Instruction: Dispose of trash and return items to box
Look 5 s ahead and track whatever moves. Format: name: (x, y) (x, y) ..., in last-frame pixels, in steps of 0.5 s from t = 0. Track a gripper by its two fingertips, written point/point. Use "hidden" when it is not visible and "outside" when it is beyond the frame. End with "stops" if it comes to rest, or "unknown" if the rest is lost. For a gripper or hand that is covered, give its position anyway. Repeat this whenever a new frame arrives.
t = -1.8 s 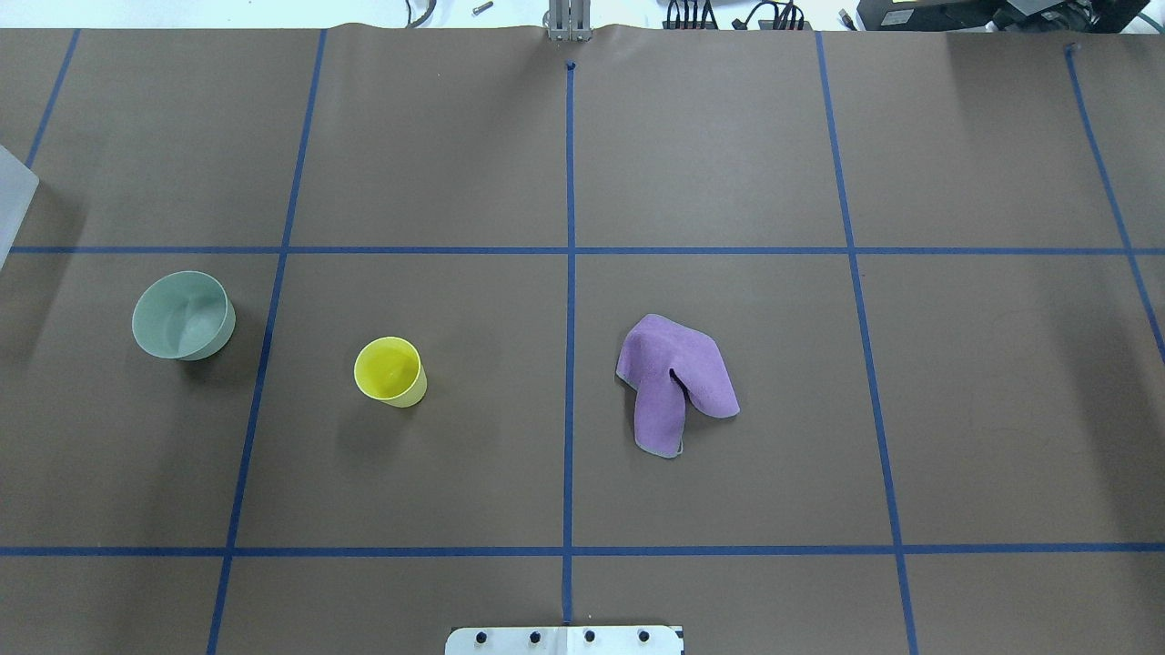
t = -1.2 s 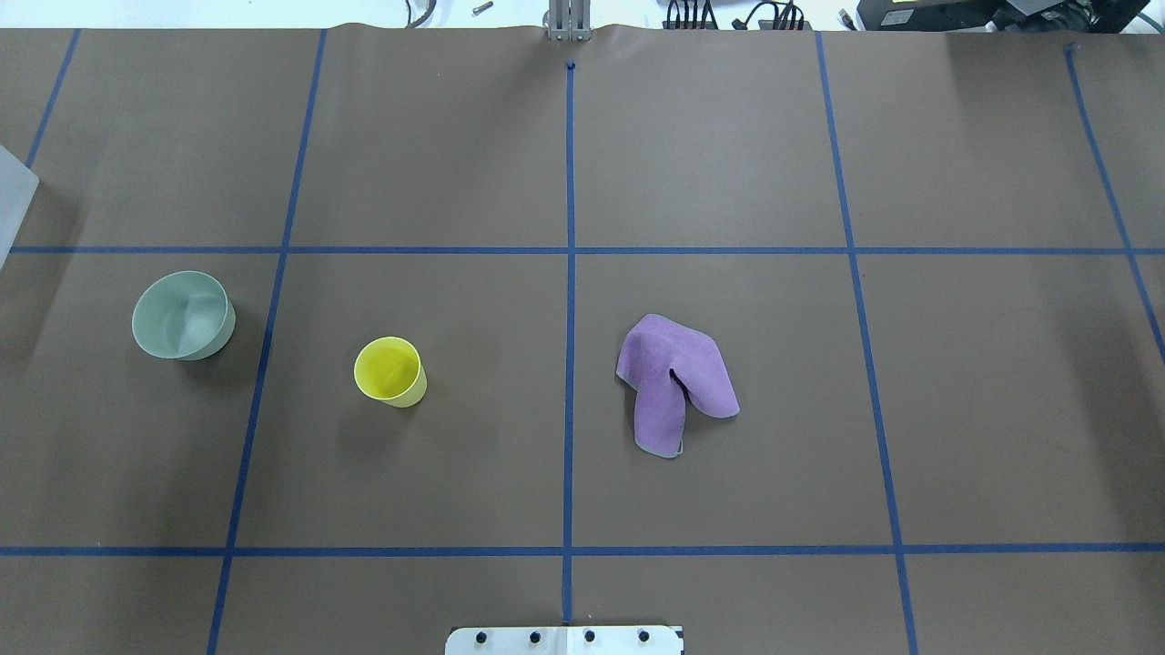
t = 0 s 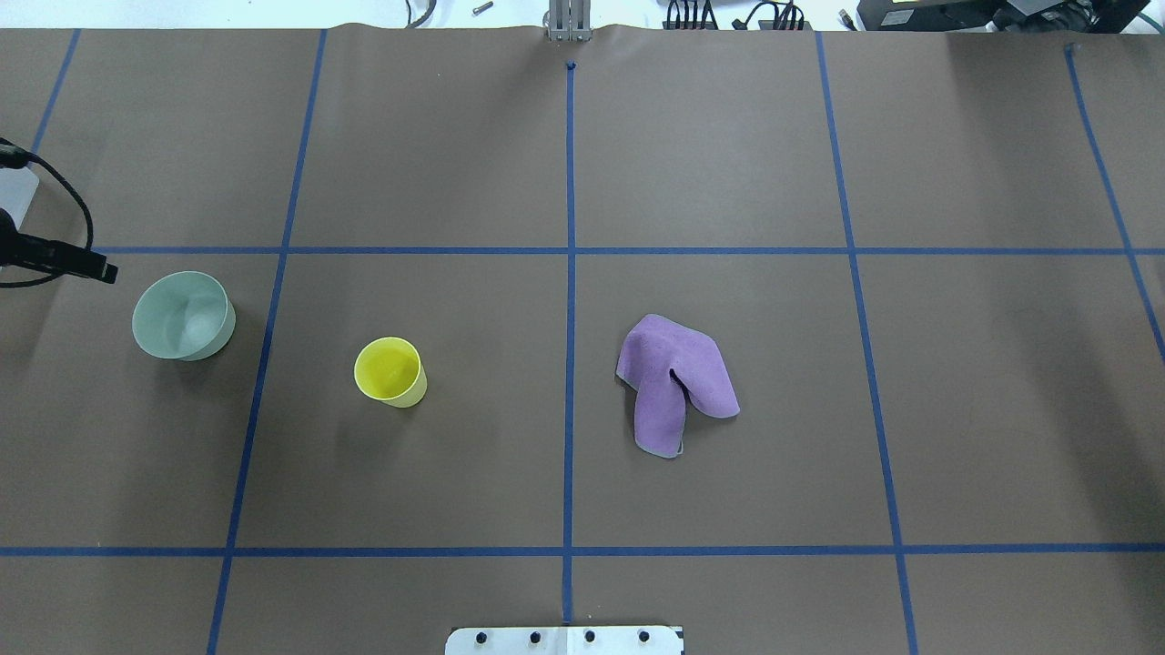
pale green bowl: (184, 315) (188, 313) (189, 303) (119, 255) hidden hidden hidden hidden hidden hidden hidden
left gripper: (115, 275)/(102, 278) (151, 286)/(137, 289) (166, 289)/(153, 291) (84, 249)/(74, 249) outside outside outside outside outside outside outside

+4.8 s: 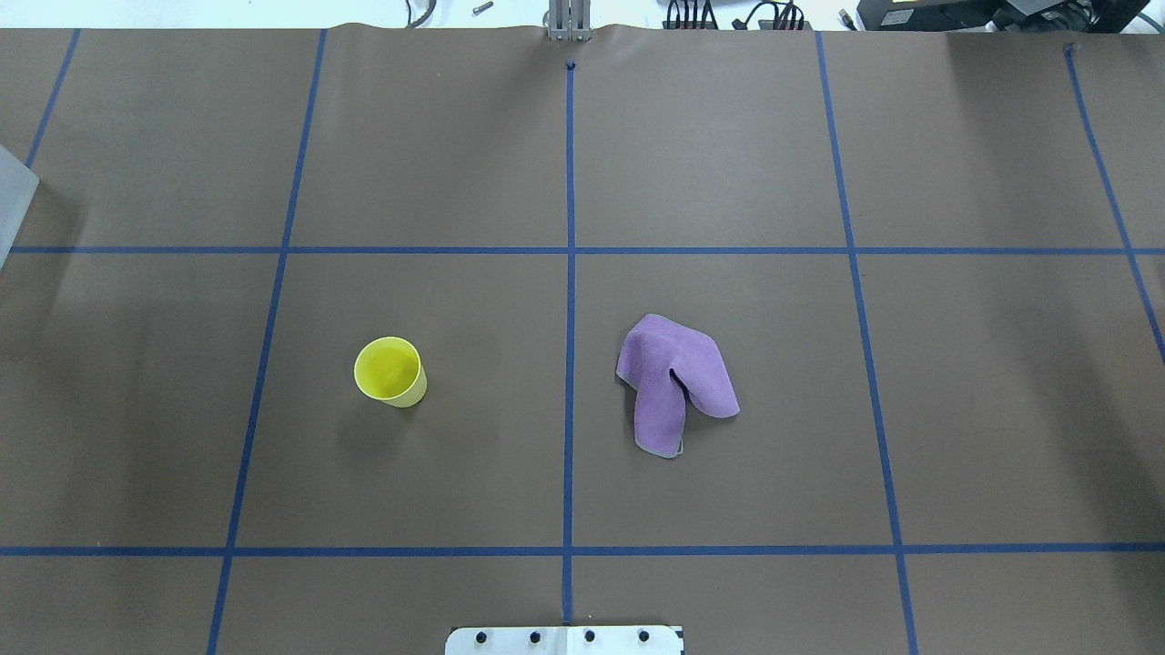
yellow cup: (390, 371) (390, 371) (390, 371) (390, 371) (390, 371) (390, 371) (389, 356) (339, 317) hidden hidden hidden
left gripper: outside outside outside (244, 266)/(226, 266) (340, 326)/(319, 327) (381, 358)/(359, 359) (368, 347)/(357, 347) (313, 309)/(302, 309) outside outside outside

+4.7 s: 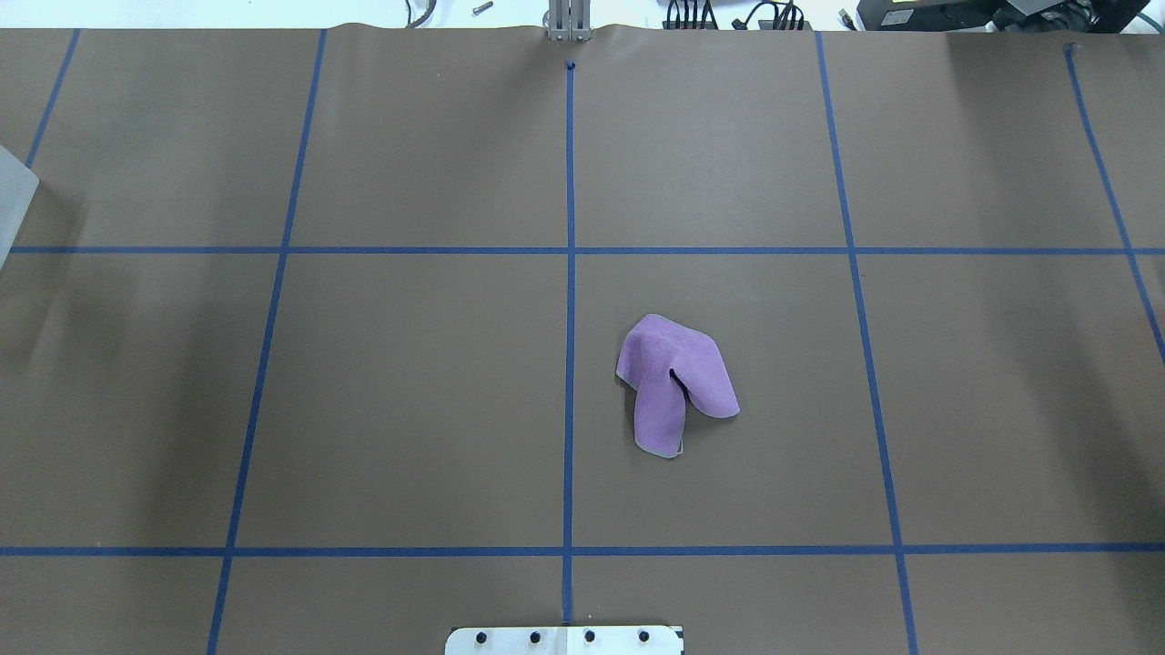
right gripper: outside outside outside outside outside outside (1002, 223)/(1074, 232) (777, 264)/(844, 275) (656, 341)/(721, 348) (625, 371)/(691, 377) (622, 377)/(687, 382)

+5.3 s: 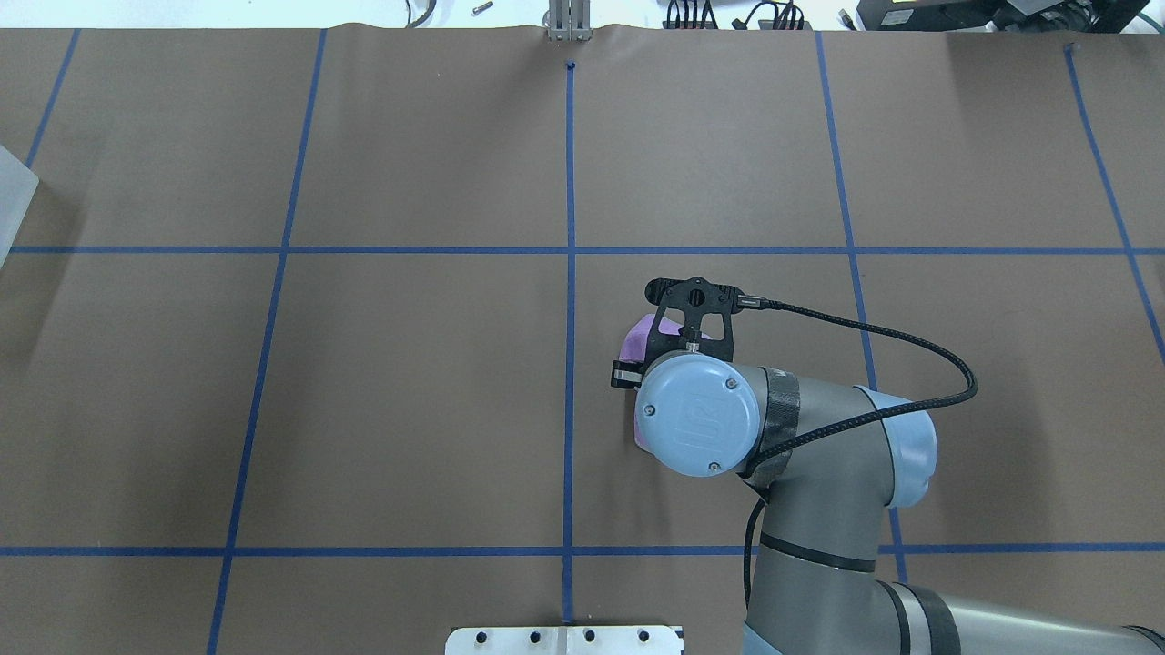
purple cloth: (675, 382) (675, 378) (682, 354) (844, 307) (1006, 260) (1154, 249) hidden hidden hidden hidden hidden
right gripper: (621, 377)/(686, 382) (643, 368)/(664, 371) (659, 334)/(675, 336) (860, 273)/(873, 277) (1061, 211)/(1070, 218) outside outside outside outside outside outside

